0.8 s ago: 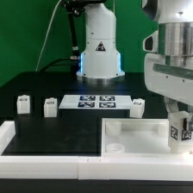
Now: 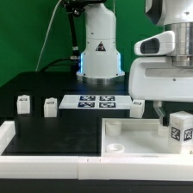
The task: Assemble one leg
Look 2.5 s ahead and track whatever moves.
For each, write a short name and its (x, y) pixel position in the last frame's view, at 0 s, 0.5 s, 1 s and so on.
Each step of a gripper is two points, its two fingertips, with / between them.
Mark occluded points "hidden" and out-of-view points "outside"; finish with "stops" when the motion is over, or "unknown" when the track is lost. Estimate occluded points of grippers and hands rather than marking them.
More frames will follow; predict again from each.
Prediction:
white table leg with tags: (182, 133) (182, 133) (182, 133) (180, 132) (166, 131) (153, 130)
white square tabletop: (145, 140) (145, 140) (145, 140) (144, 139) (136, 136) (128, 133)
gripper: (169, 126)/outside (166, 128)/outside (170, 127)/outside (174, 127)/(191, 128) (150, 122)/(165, 127) (141, 120)/(163, 129)

